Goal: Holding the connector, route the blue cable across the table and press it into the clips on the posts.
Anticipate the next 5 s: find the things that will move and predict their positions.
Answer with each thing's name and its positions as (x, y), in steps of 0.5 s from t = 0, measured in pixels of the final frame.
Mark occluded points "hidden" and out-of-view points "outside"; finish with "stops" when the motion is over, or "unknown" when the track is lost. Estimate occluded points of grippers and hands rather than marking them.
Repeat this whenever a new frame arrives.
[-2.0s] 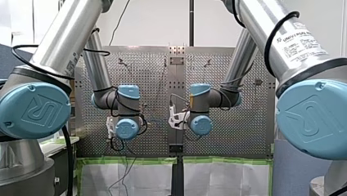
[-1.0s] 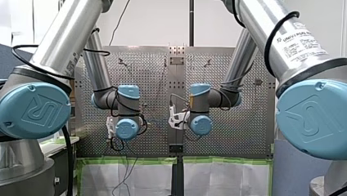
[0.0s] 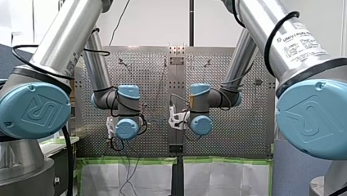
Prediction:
blue cable with connector: (137, 148) (136, 148) (137, 148) (136, 148) (136, 148) (136, 149) (136, 150) (137, 151) (136, 149) (134, 143) (128, 136)
robot's left gripper: (141, 118) (141, 118) (141, 118) (141, 118) (141, 118) (141, 120) (141, 123) (142, 129) (144, 124) (137, 104) (122, 93)
robot's right gripper: (185, 117) (185, 117) (185, 117) (185, 117) (185, 117) (184, 129) (184, 130) (184, 130) (184, 127) (171, 103) (164, 86)

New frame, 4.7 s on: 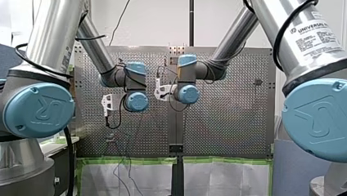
blue cable with connector: (133, 140) (125, 134) (123, 128) (121, 123) (118, 120) (118, 120) (114, 119) stops
robot's left gripper: (129, 100) (123, 88) (121, 76) (119, 58) (121, 58) (116, 59) (117, 60) (115, 60) (115, 63) (113, 62) (112, 63)
robot's right gripper: (168, 93) (161, 84) (156, 78) (152, 73) (150, 66) (148, 68) (145, 65) (145, 60) stops

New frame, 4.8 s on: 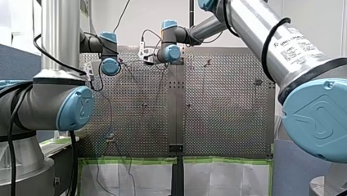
robot's left gripper: (111, 65) (114, 64) (112, 63) (111, 61) (111, 64) (111, 64) (109, 68) (106, 71) (102, 68) (107, 70) (111, 66)
robot's right gripper: (146, 61) (146, 60) (146, 61) (146, 61) (146, 61) (152, 62) stops

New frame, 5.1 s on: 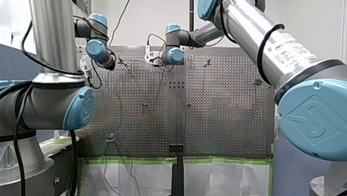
robot's left gripper: (112, 64) (119, 59) (123, 59) (128, 59) (131, 59) (133, 61) (131, 65) (129, 65) (128, 72) (128, 80) (130, 93)
robot's right gripper: (153, 63) (154, 63) (152, 66) (151, 65) (151, 65) (151, 65) (151, 65) (151, 66) (149, 74) (151, 87) (153, 95)

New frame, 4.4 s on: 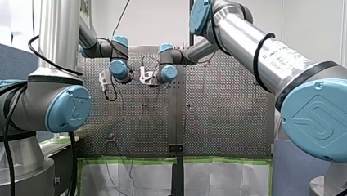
robot's left gripper: (128, 78) (129, 91) (131, 101) (132, 104) (132, 105) (132, 108) (133, 106) (132, 102) (133, 102) (134, 107) (135, 105)
robot's right gripper: (150, 84) (152, 94) (154, 98) (155, 105) (158, 106) (160, 105) (162, 109) (167, 105) (168, 103) (170, 103) (172, 103)

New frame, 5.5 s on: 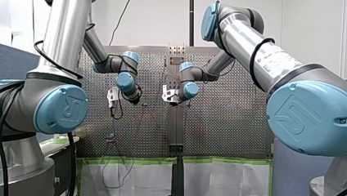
blue cable with connector: (128, 123) (128, 122) (129, 122) (129, 123) (129, 123) (129, 123) (129, 123) (129, 123) (129, 122) (128, 118) (128, 114)
robot's left gripper: (138, 98) (150, 92) (151, 96) (154, 100) (155, 102) (157, 104) (155, 105) (155, 105) (154, 103) (155, 91) (156, 78)
robot's right gripper: (171, 103) (172, 103) (173, 103) (173, 103) (173, 103) (173, 103) (173, 103) (173, 103) (174, 98) (180, 90) (182, 84)

